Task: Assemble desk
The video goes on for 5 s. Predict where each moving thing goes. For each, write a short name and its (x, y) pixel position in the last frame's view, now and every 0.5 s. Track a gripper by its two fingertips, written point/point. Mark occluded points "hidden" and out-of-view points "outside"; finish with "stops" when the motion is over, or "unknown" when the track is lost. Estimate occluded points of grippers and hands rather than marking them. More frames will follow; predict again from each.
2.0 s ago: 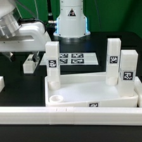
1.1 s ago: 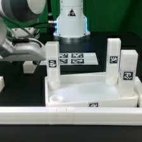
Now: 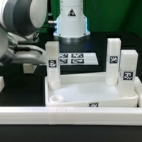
white tagged desk leg: (31, 63) (31, 63) (31, 63) (29, 61) (27, 58) (22, 55) (15, 52) (12, 53) (5, 56) (1, 58) (15, 59)
gripper: (16, 62)/(34, 63) (17, 65)/(35, 66) (23, 66)/(31, 66) (20, 65)/(28, 66) (18, 55)/(27, 54) (12, 57)/(21, 57) (3, 50)/(14, 49) (0, 45)/(11, 45) outside/(4, 45) outside/(4, 42) (12, 42)/(25, 43)

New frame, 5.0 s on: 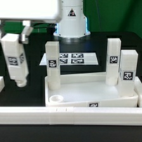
white tagged desk leg: (15, 59) (27, 62) (37, 64) (47, 65) (52, 67) (53, 70) (57, 74) (54, 75) (52, 76) stops
gripper: (12, 42)/(25, 43) (21, 44)/(35, 45) (40, 47)/(55, 47) (43, 47)/(58, 47) (46, 49)/(60, 49) (47, 51)/(61, 52) (50, 56)/(64, 57) (47, 58)/(61, 59) (39, 57)/(69, 60) (33, 55)/(64, 57) (34, 53)/(65, 54)

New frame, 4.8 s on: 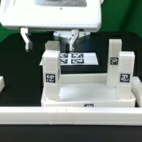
white desktop with attached legs: (89, 91) (89, 91) (89, 91) (89, 91) (89, 91) (90, 91) (92, 94) (94, 94) stops
gripper: (33, 51)/(65, 52) (36, 59)/(66, 58) (36, 60)/(67, 59) (35, 60)/(65, 58) (43, 60)/(57, 59) (42, 59)/(55, 60) (45, 59)/(53, 62) (51, 59)/(51, 63) (51, 57)/(53, 65) (44, 58)/(61, 65) (40, 61)/(68, 62)

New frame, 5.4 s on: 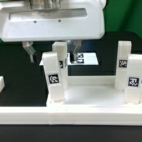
white tagged desk leg: (53, 77) (54, 77) (54, 77) (55, 78) (57, 78) (57, 78) (56, 78) stops
gripper: (38, 61)/(70, 61) (46, 61)/(60, 61) (47, 61)/(60, 62) (50, 61)/(59, 64) (55, 60)/(58, 65) (57, 60)/(58, 66) (49, 61)/(64, 70) (43, 63)/(69, 68) (40, 64)/(71, 65) (42, 65)/(68, 65) (47, 65)/(61, 65)

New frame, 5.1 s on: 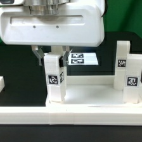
gripper: (47, 65)/(60, 66) (50, 64)/(58, 68) (53, 64)/(56, 69) (48, 62)/(63, 71) (43, 64)/(70, 68) (42, 66)/(73, 66) (45, 65)/(69, 63) (50, 65)/(64, 64) (47, 64)/(60, 65) (50, 64)/(58, 67) (52, 63)/(54, 67)

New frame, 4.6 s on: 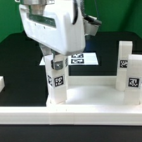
gripper: (50, 64)/(56, 67) (52, 63)/(54, 67) (49, 62)/(59, 70) (45, 63)/(70, 68) (43, 65)/(74, 65) (42, 66)/(73, 64) (50, 66)/(64, 65) (50, 65)/(63, 66) (53, 65)/(61, 68) (55, 65)/(58, 69) (51, 62)/(64, 71)

